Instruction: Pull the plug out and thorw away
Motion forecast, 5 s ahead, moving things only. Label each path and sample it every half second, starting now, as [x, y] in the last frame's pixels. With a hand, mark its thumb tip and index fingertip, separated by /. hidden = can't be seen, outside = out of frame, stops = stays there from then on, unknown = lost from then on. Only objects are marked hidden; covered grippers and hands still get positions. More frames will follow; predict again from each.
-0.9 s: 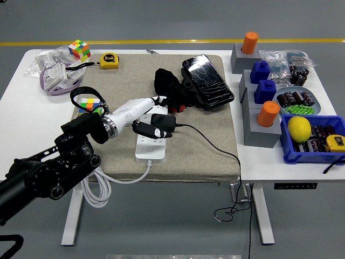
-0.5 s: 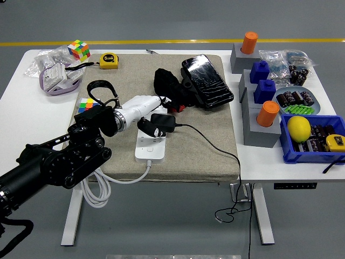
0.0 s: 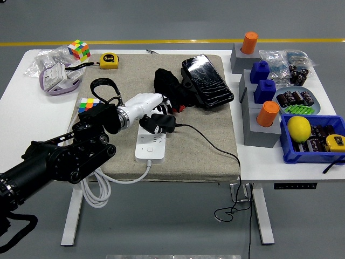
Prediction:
black power adapter plug: [163, 122] [167, 121] [188, 124] [199, 144] [205, 146] stops
white and black robot hand: [164, 131]/[171, 111] [168, 128]/[174, 110] [187, 132]/[195, 113] [198, 152]/[206, 134] [204, 141]/[202, 106] [185, 149]/[184, 109] [152, 164]/[161, 137] [146, 164]/[156, 145] [141, 166]/[151, 146] [150, 149]/[160, 128] [156, 130]/[154, 96]

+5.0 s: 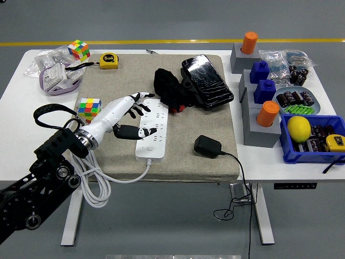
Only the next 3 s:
white and black robot hand: [156, 130]/[154, 96] [148, 124]/[136, 88] [146, 122]/[133, 88] [144, 122]/[130, 89] [142, 121]/[128, 88] [140, 119]/[126, 86] [140, 119]/[126, 85]

